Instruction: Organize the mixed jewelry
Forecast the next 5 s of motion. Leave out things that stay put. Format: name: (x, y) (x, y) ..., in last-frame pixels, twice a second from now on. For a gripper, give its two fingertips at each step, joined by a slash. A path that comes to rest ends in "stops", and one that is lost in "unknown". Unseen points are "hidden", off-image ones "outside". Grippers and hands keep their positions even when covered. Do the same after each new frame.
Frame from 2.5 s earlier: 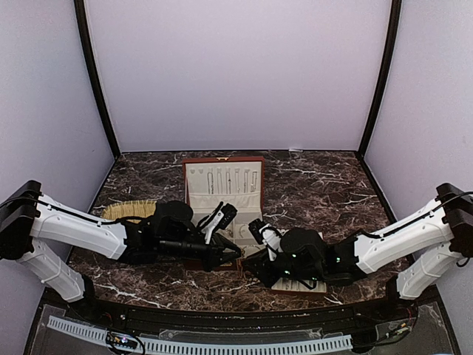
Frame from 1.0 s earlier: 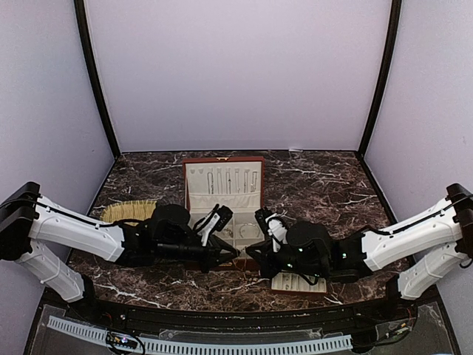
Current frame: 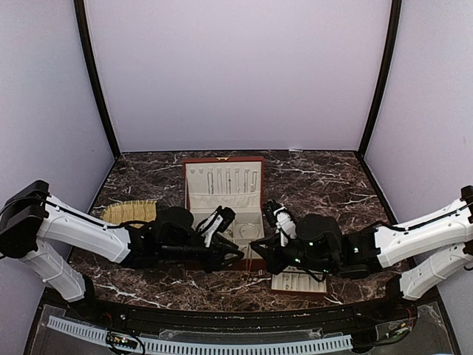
gold chain necklace: (249, 261) (250, 261) (251, 262) (247, 237) (243, 211) (239, 205) (236, 203) (236, 202) (237, 201) (240, 200) (240, 198)
robot's left gripper: (238, 248)/(243, 255) (246, 245)/(250, 251) (247, 247)/(253, 254) (212, 218)/(220, 228) (199, 184)/(206, 193) (199, 190)/(205, 199) (199, 193)/(205, 202) (202, 198)/(202, 199) (202, 208)/(202, 209) (198, 189)/(204, 201) (200, 192)/(205, 203)
robot's right gripper: (252, 245)/(252, 245) (251, 246)/(251, 246) (252, 245)/(252, 245) (250, 223)/(251, 223) (244, 177)/(244, 176) (239, 173)/(240, 173) (237, 176)/(238, 176) (237, 175)/(237, 175) (238, 171)/(239, 170) stops

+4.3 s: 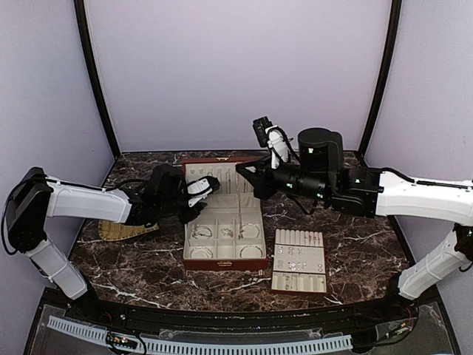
gold chain necklace: (239, 201) (240, 198) (237, 199) (239, 198) (240, 193) (238, 189) (241, 192) stops
robot's left gripper: (200, 195)/(205, 204) (200, 190)/(205, 201) (201, 195)/(204, 201) (204, 201)/(204, 201) (207, 210)/(208, 211) (201, 193)/(209, 207) (204, 192)/(210, 207) (202, 189)/(210, 205) (204, 195)/(210, 207) (205, 199)/(207, 202) (206, 202)/(206, 203)
robot's right gripper: (238, 167)/(238, 167) (239, 168)/(239, 168) (239, 168)/(240, 168) (241, 166)/(241, 166) (237, 156)/(238, 156) (237, 158)/(238, 158) (241, 162)/(242, 162) stops

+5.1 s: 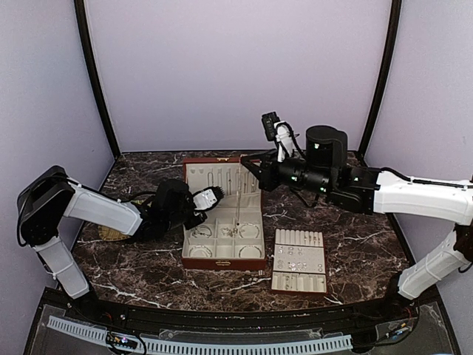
gold chain necklace: (239, 192) (228, 175) (221, 169) (220, 175) (220, 183) (223, 183) (226, 189) (222, 192) (217, 189) (217, 195) (217, 197)
red-brown jewelry box: (223, 214) (231, 222) (237, 229) (239, 231) stops
robot's left gripper: (206, 203)/(206, 204) (214, 209)/(214, 209) (221, 216)/(221, 216) (222, 217)/(223, 217) stops
robot's right gripper: (242, 160)/(242, 160) (230, 145)/(230, 145) (218, 138)/(219, 138) (217, 144)/(217, 144) (220, 158)/(220, 158) (228, 153)/(228, 153) (228, 172)/(229, 171) (222, 176)/(222, 175) (214, 165)/(215, 164) (217, 179)/(217, 179) (215, 182)/(215, 182)

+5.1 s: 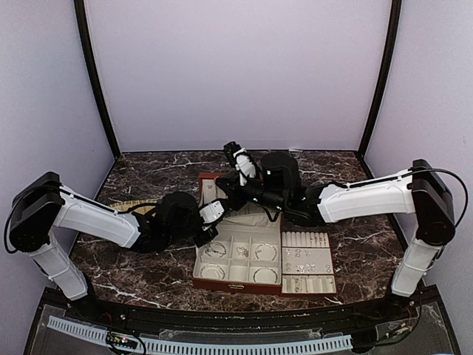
robot's left gripper: (221, 220)/(221, 221) (221, 220)/(221, 221) (221, 227)/(221, 227) (215, 204)/(220, 210) (209, 197)/(216, 202) (216, 198)/(224, 202) (221, 198)/(221, 199) (218, 195)/(219, 195) (216, 187)/(216, 187) (214, 182)/(215, 182) (216, 182)/(217, 182)
robot's right gripper: (216, 181)/(216, 181) (222, 187)/(222, 187) (224, 192)/(224, 192) (222, 195)/(222, 195) (222, 192)/(222, 192) (222, 193)/(223, 193) (222, 193)/(223, 193) (224, 188)/(224, 187) stops

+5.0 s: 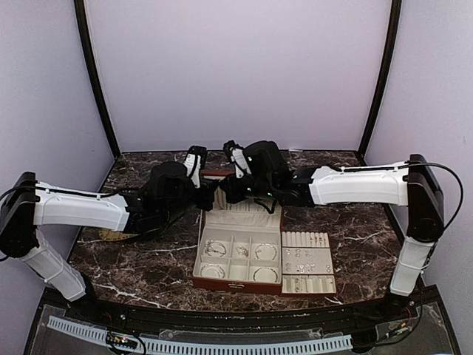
robot's left gripper: (216, 182)/(217, 182) (217, 183)/(217, 183) (216, 185)/(217, 186) (215, 181)/(216, 181) (217, 182)/(218, 182) (214, 183)/(219, 183) (204, 184)/(214, 186) (190, 173)/(202, 174) (186, 181)/(201, 183) (182, 205)/(199, 207) (192, 247)/(208, 248)
robot's right gripper: (222, 185)/(222, 184) (225, 184)/(225, 184) (223, 183)/(224, 183) (223, 182)/(224, 182) (225, 181)/(225, 181) (223, 182)/(223, 182) (225, 182)/(225, 182) (227, 187)/(227, 187) (228, 195)/(228, 195) (228, 203)/(240, 202) (271, 234)/(288, 234)

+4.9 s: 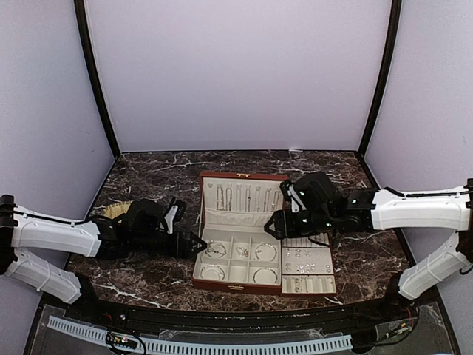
gold chain necklace: (220, 197) (220, 197) (221, 193) (223, 181) (221, 175) (221, 174) (221, 174) (221, 174) (221, 174) (222, 174) (234, 176)
red-brown jewelry box: (239, 234) (239, 233) (240, 229) (242, 214) (242, 207) (242, 205) (242, 205) (242, 205) (242, 205) (242, 205) (244, 212)
cream ring and earring tray: (308, 264) (308, 264) (308, 264) (308, 264) (308, 264) (308, 264) (308, 264) (308, 264) (311, 262) (312, 249) (309, 249)
robot's left gripper: (190, 244)/(206, 245) (196, 257)/(210, 257) (200, 253)/(207, 253) (205, 231)/(213, 232) (203, 222)/(221, 224) (195, 218)/(215, 220) (195, 225)/(215, 226) (195, 227)/(215, 228) (196, 233)/(215, 232) (197, 238)/(206, 238) (196, 233)/(198, 233)
robot's right gripper: (266, 227)/(282, 227) (275, 242)/(290, 244) (270, 244)/(280, 245) (270, 222)/(279, 223) (262, 207)/(283, 210) (313, 244)/(331, 245) (330, 273)/(341, 274) (332, 284)/(340, 285) (335, 285)/(337, 285) (339, 273)/(340, 273) (342, 270)/(343, 270)

